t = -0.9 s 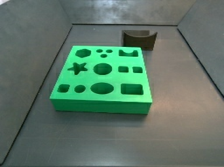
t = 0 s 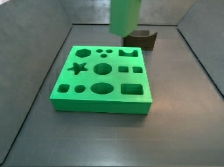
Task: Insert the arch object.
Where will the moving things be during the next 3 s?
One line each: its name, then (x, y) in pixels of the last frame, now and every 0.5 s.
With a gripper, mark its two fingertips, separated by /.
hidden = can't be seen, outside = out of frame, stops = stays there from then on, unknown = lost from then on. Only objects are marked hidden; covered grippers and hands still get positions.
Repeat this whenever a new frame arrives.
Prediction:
green arch peg: (125, 11) (132, 19) (135, 31) (136, 35) (135, 37) (133, 39) (131, 40)
robot gripper: outside (146, 13)/(130, 8) (149, 31)/(134, 25) (149, 36)/(136, 30) (145, 40)/(138, 33) (143, 41)/(138, 34) (141, 43)/(138, 36)

